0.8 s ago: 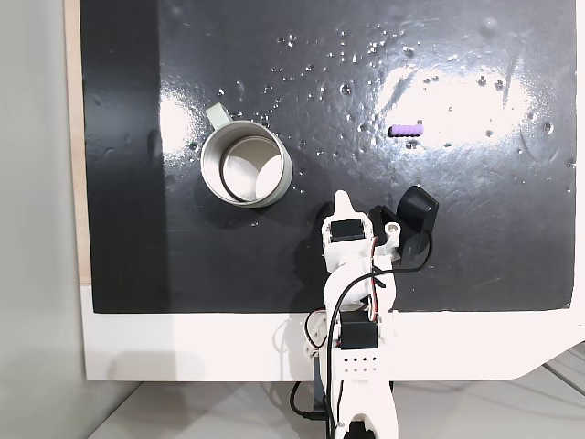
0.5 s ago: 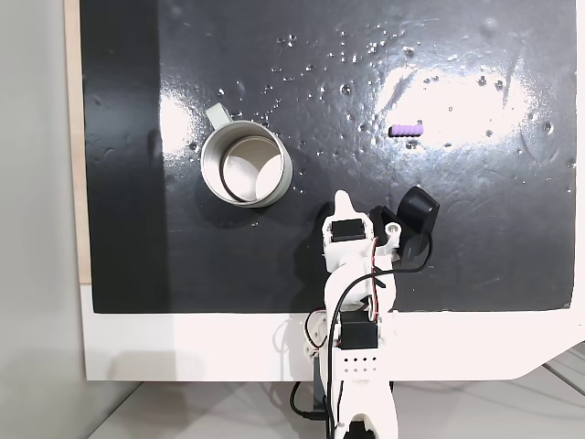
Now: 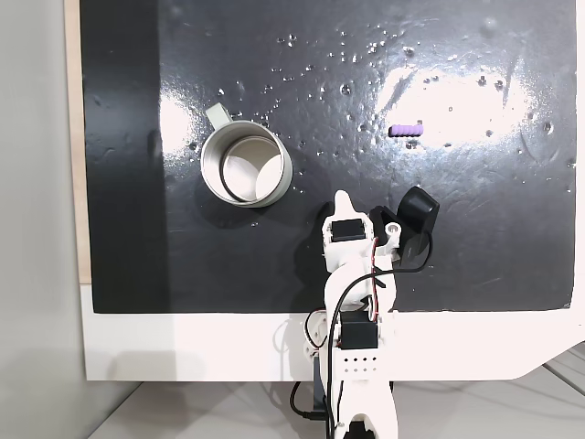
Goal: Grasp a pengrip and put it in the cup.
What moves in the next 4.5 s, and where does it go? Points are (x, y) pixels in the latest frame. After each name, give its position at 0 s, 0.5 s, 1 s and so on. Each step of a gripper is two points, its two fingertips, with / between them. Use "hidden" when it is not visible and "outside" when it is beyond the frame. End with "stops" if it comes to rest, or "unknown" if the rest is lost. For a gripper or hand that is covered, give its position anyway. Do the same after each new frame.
gripper: (351, 194)/(351, 194) (397, 171)/(397, 171) (421, 140)/(426, 127) (410, 151)/(419, 122) (406, 150)/(414, 121) (405, 152)/(408, 139) (404, 147)/(404, 146) (313, 134)/(312, 132) (241, 165)/(241, 163) (239, 164)/(223, 127)

